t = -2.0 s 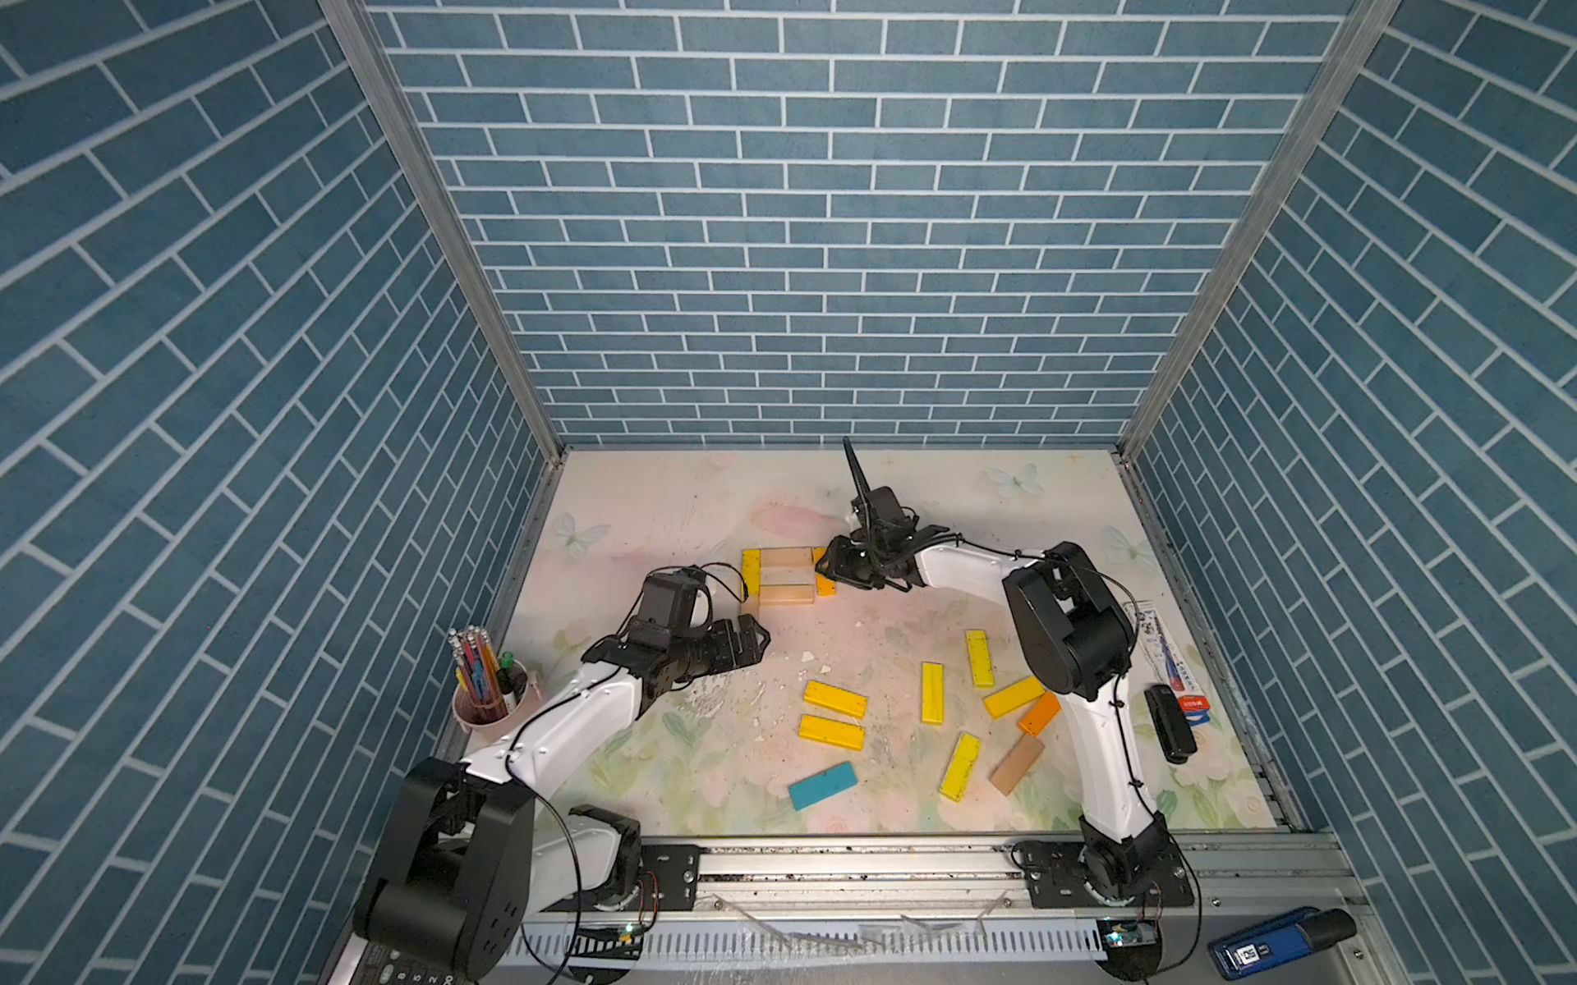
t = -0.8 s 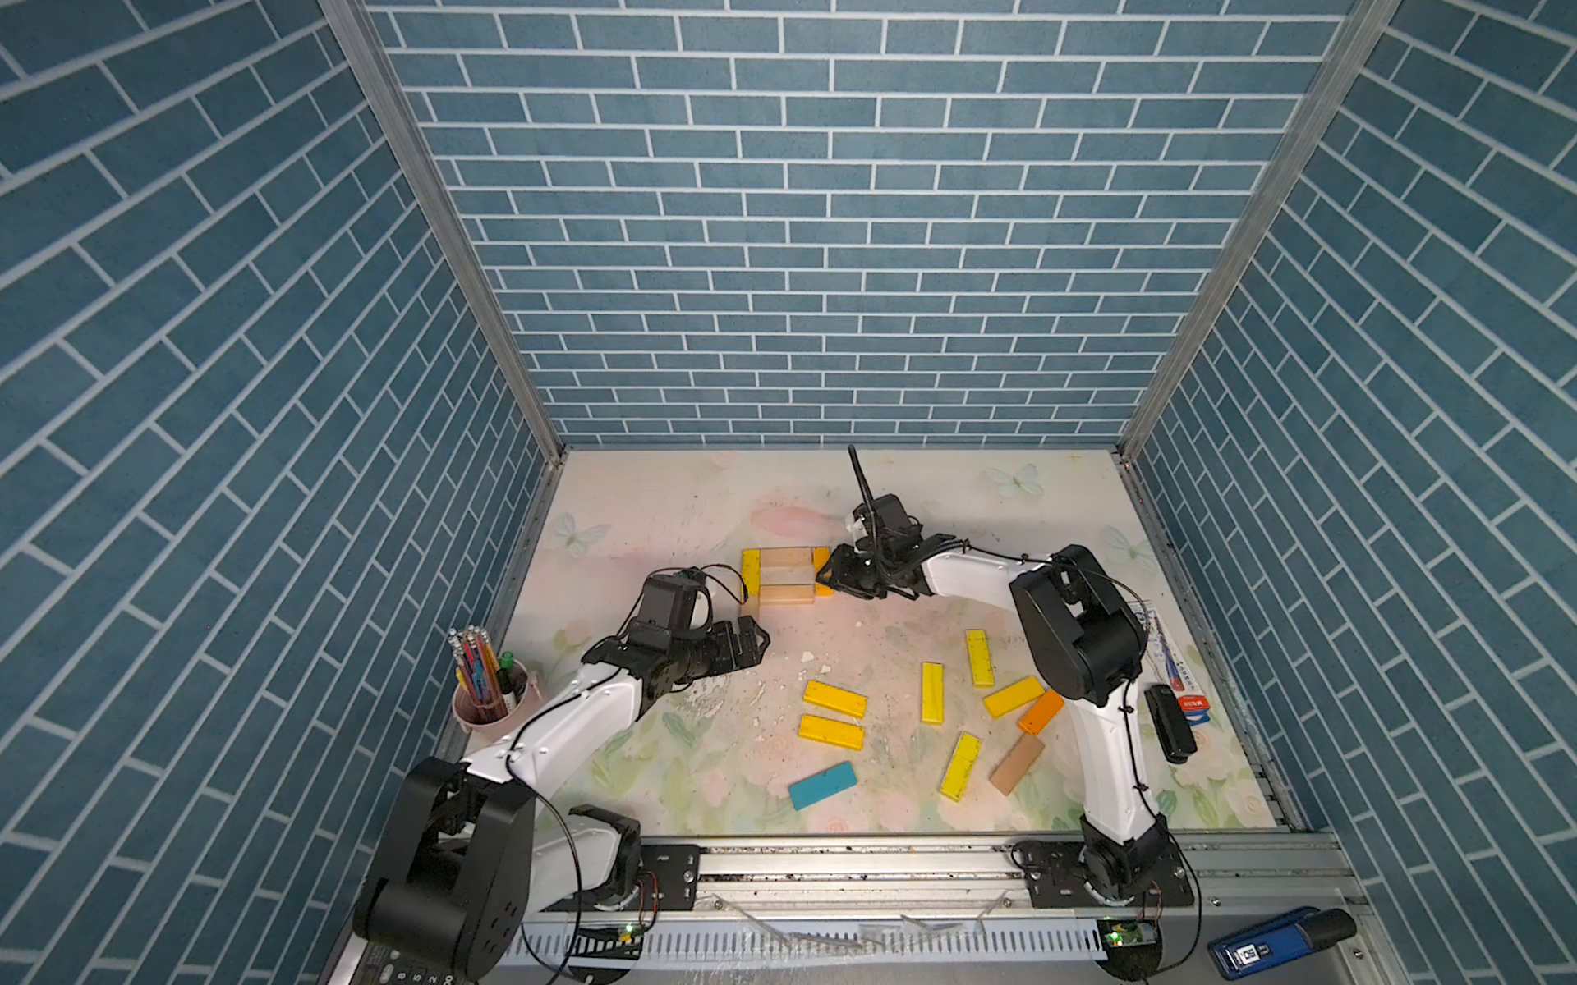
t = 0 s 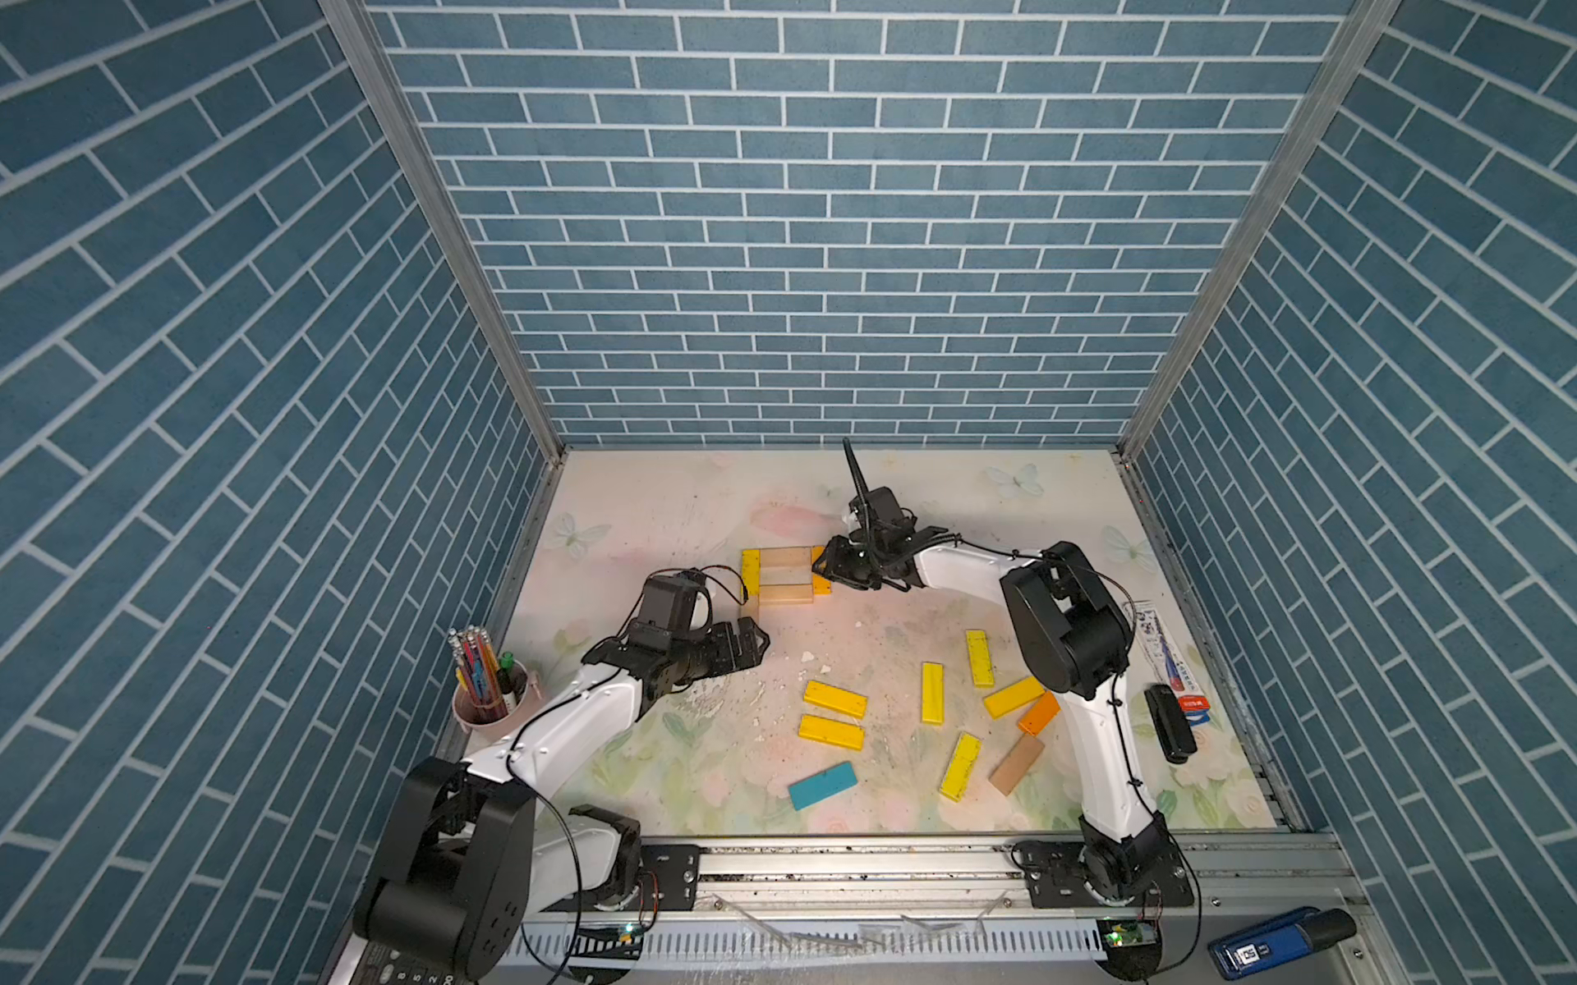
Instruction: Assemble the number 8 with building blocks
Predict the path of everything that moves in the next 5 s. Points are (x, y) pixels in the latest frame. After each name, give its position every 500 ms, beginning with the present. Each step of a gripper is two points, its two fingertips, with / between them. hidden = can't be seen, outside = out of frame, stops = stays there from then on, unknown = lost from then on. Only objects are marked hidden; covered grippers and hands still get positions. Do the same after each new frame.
yellow block: (833, 699) (833, 699) (833, 699) (833, 699) (833, 699) (833, 699) (833, 699) (847, 677) (861, 659) (862, 657) hidden
robot's right gripper: (811, 568)/(827, 574) (819, 573)/(836, 579) (854, 615)/(873, 618) (838, 656)/(858, 650) (828, 711)/(851, 696) (821, 717)/(844, 699) (833, 716)/(860, 695) (840, 693)/(859, 681) (847, 680)/(868, 672) (845, 686)/(865, 679) (850, 668)/(868, 666)

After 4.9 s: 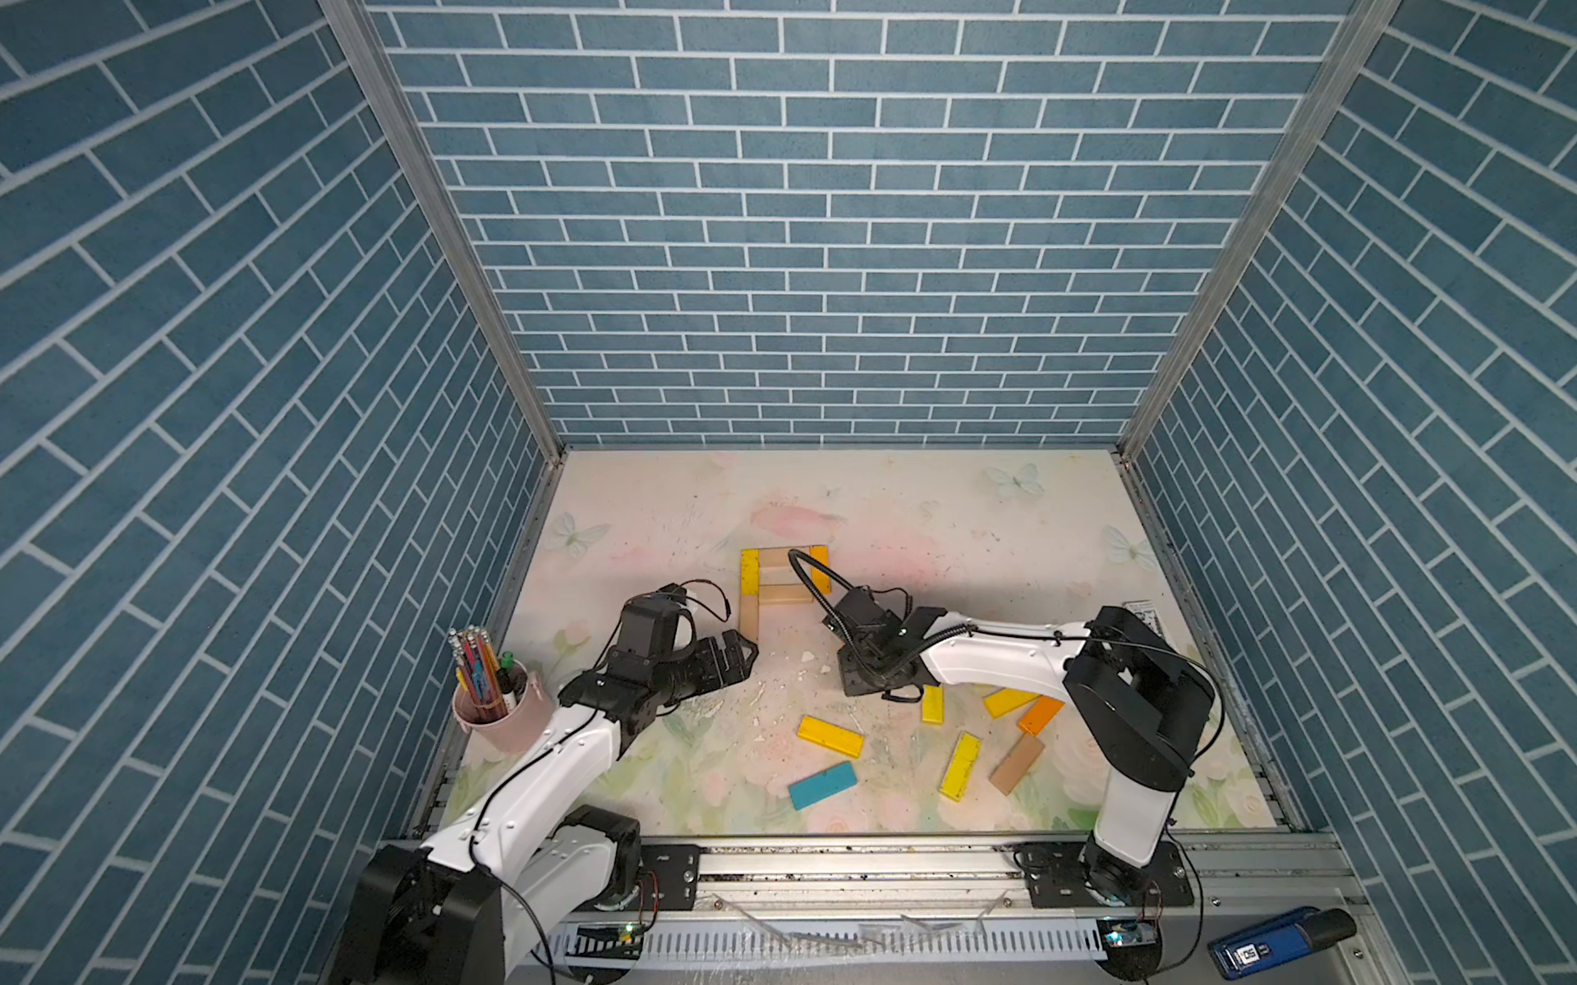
robot's right gripper: (852, 674)/(869, 671) (836, 641)/(853, 640) (820, 626)/(837, 627) (818, 624)/(835, 625) (815, 623)/(831, 624) (812, 623)/(832, 624) (811, 622)/(831, 624) (809, 622)/(834, 624) (828, 630)/(857, 628) (845, 617)/(861, 616) (839, 622)/(858, 620)

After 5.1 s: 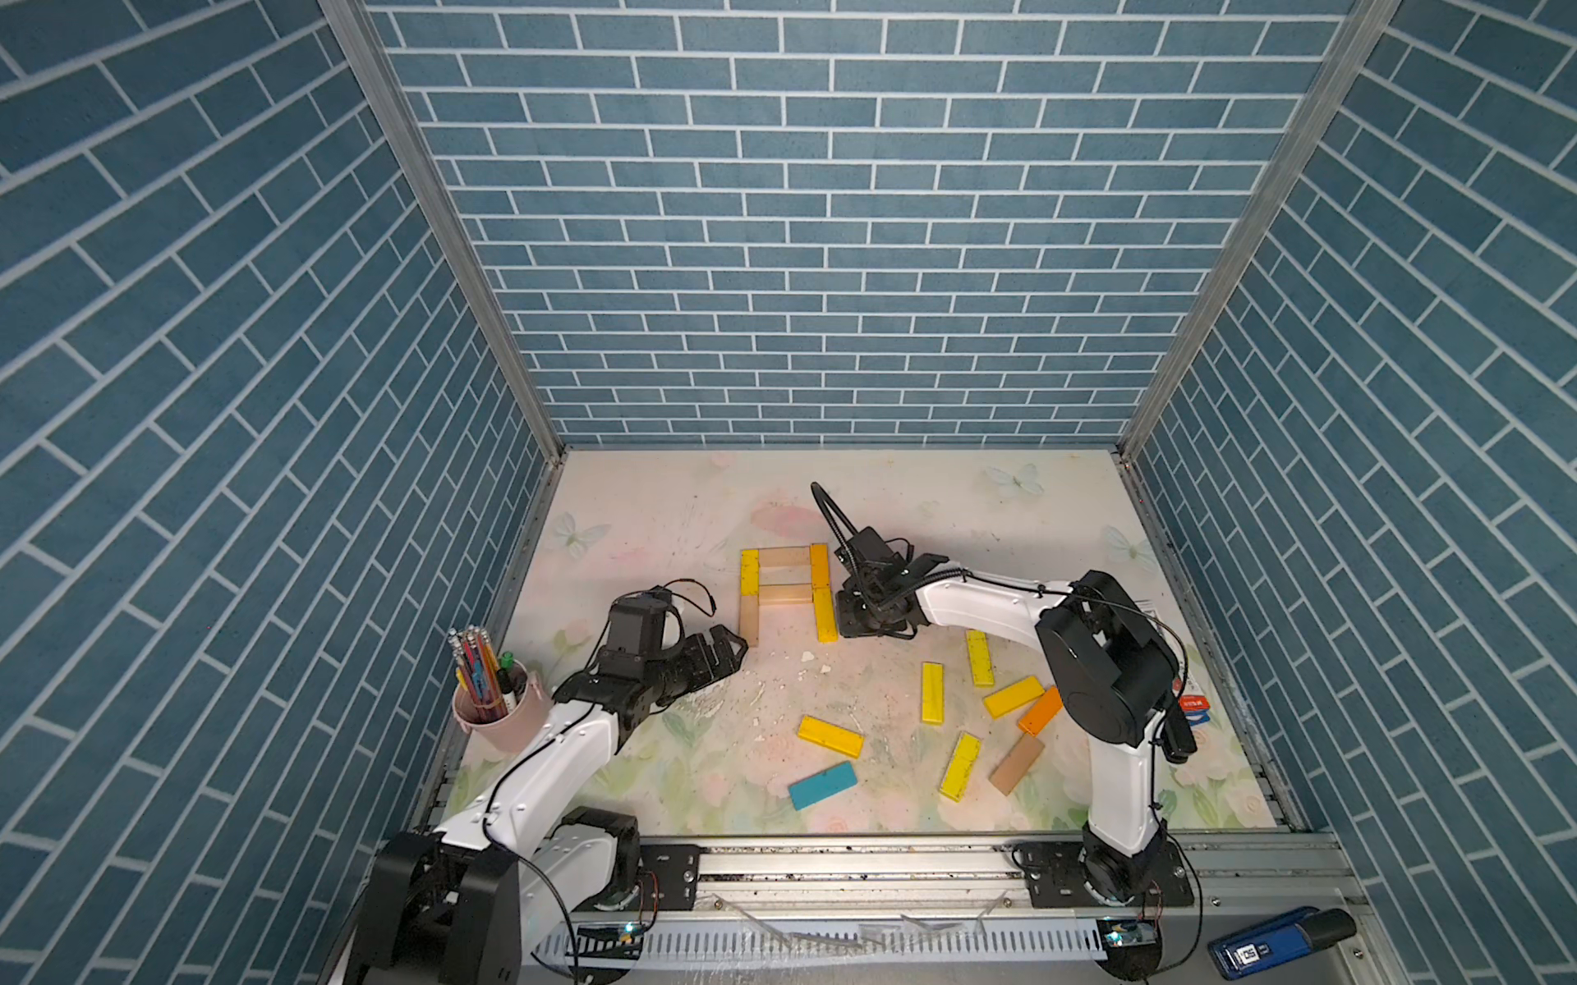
yellow block: (830, 736) (830, 736) (830, 736) (830, 736) (830, 736) (830, 736) (830, 736) (830, 736) (828, 736) (812, 706) (794, 673)
robot's left gripper: (699, 669)/(746, 645) (699, 668)/(746, 644) (699, 672)/(746, 648) (699, 672)/(746, 649) (716, 696)/(769, 683) (752, 701)/(810, 720) (782, 695)/(830, 739) (790, 709)/(830, 760) (816, 712)/(842, 746) (825, 719)/(838, 735) (799, 672)/(818, 680)
robot's right gripper: (840, 623)/(858, 621) (838, 627)/(859, 625) (836, 628)/(859, 625) (837, 626)/(859, 624) (854, 646)/(876, 641) (887, 672)/(914, 662) (912, 677)/(946, 664) (927, 683)/(962, 671) stops

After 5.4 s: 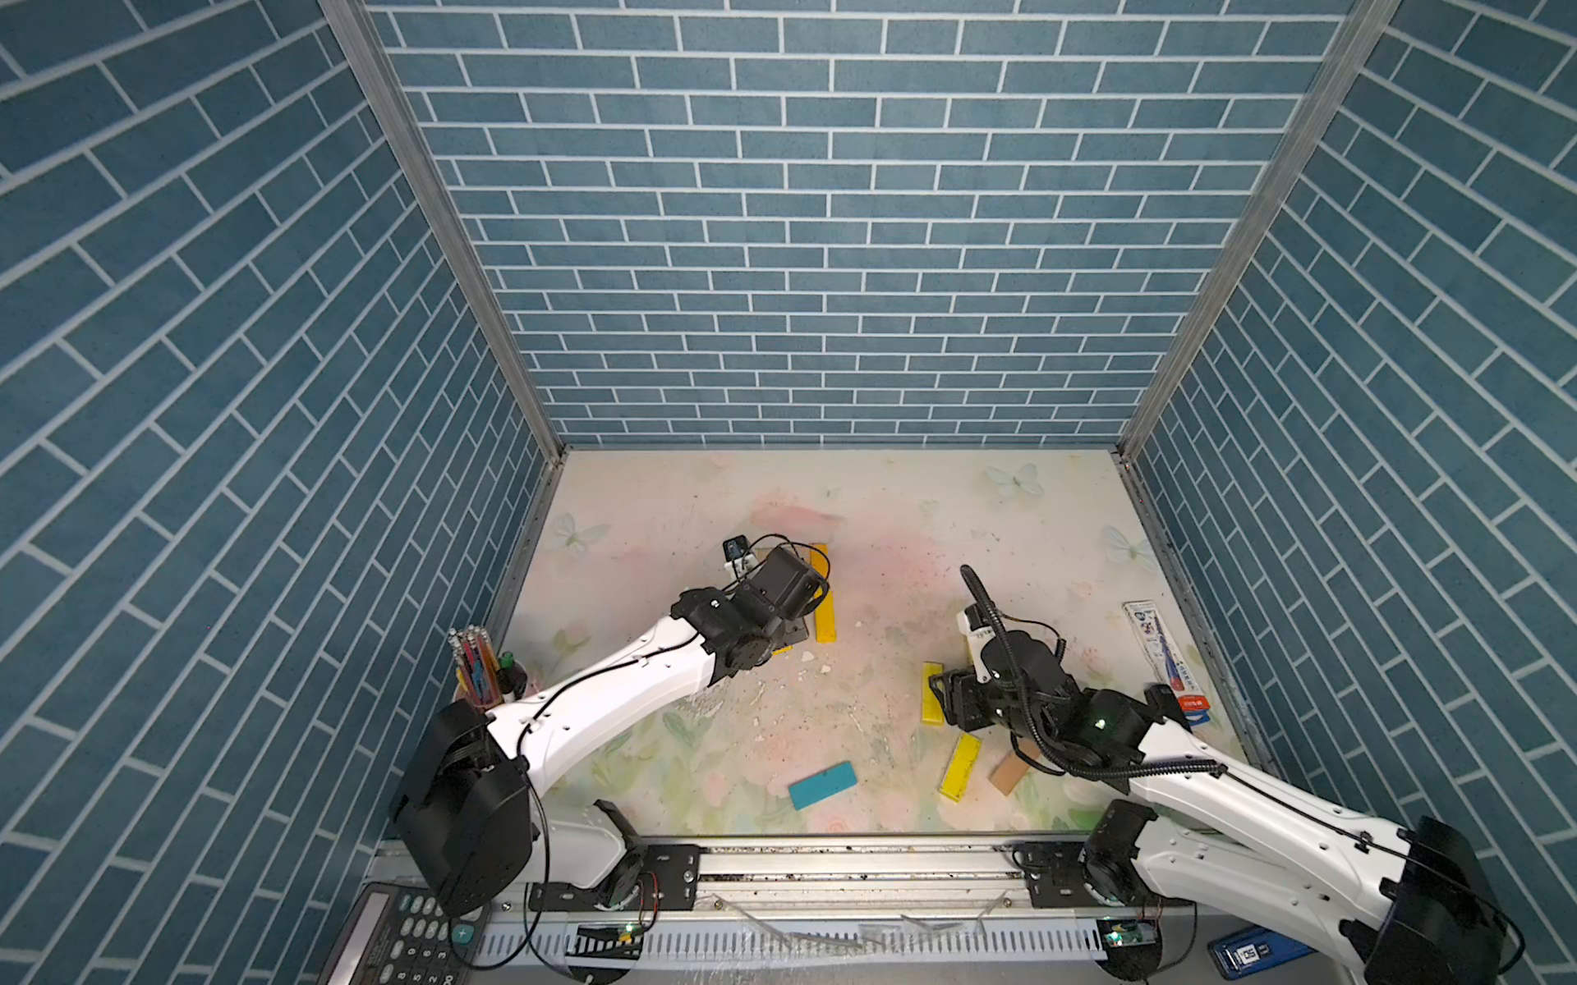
robot's left gripper: (764, 623)/(784, 616) (759, 613)/(773, 598) (784, 628)/(793, 609) (788, 644)/(793, 622) (783, 654)/(789, 629) (753, 643)/(783, 590) (697, 644)/(747, 611) (712, 631)/(761, 607) (723, 632)/(770, 610) stops
robot's right gripper: (930, 682)/(965, 673) (930, 680)/(964, 673) (933, 681)/(967, 674) (938, 687)/(972, 681) (937, 690)/(970, 684) (923, 681)/(956, 674) (877, 631)/(912, 626) (843, 614)/(878, 612) (828, 623)/(864, 621) stops

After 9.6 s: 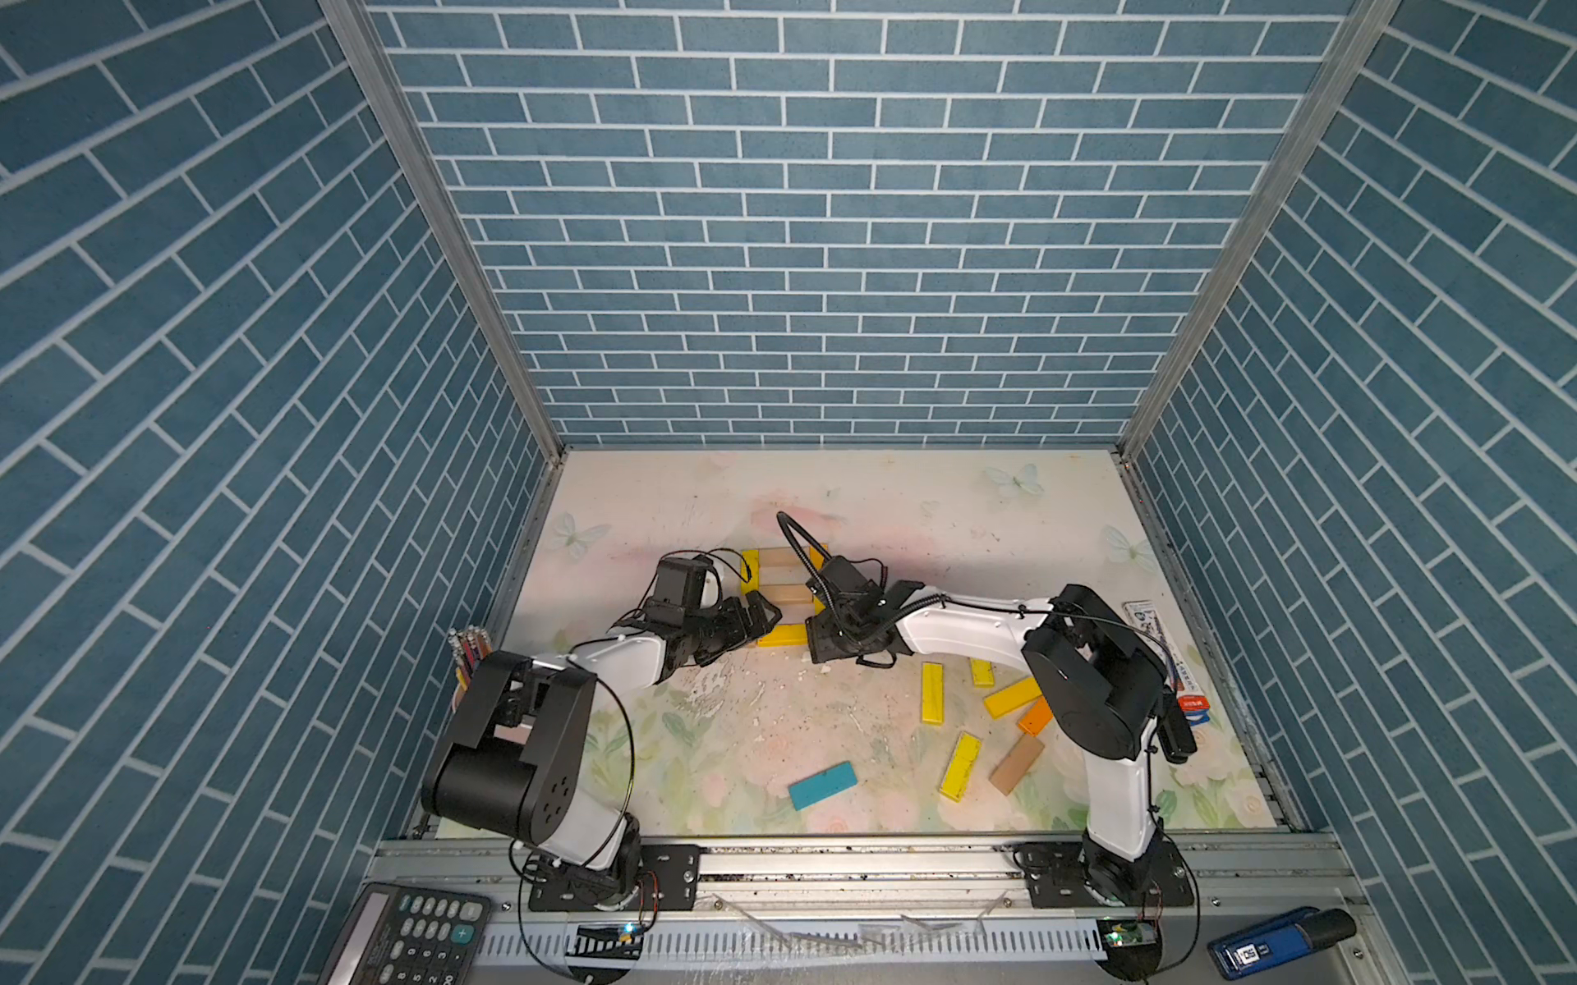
yellow block: (931, 692) (931, 692) (931, 692) (931, 692) (931, 692) (931, 692) (931, 692) (931, 692) (909, 650) (889, 605) (877, 590)
robot's left gripper: (737, 637)/(780, 614) (738, 638)/(781, 614) (740, 637)/(782, 613) (741, 638)/(783, 614) (739, 636)/(782, 612) (728, 631)/(777, 617) (746, 617)/(796, 614) (751, 618)/(799, 615) stops
robot's right gripper: (809, 643)/(845, 637) (819, 641)/(854, 637) (827, 639)/(861, 637) (825, 637)/(858, 635) (833, 638)/(866, 636) (879, 658)/(913, 656) (910, 682)/(943, 683) (916, 687)/(939, 689) (901, 642)/(918, 645) (878, 594)/(894, 596) (867, 583)/(883, 584)

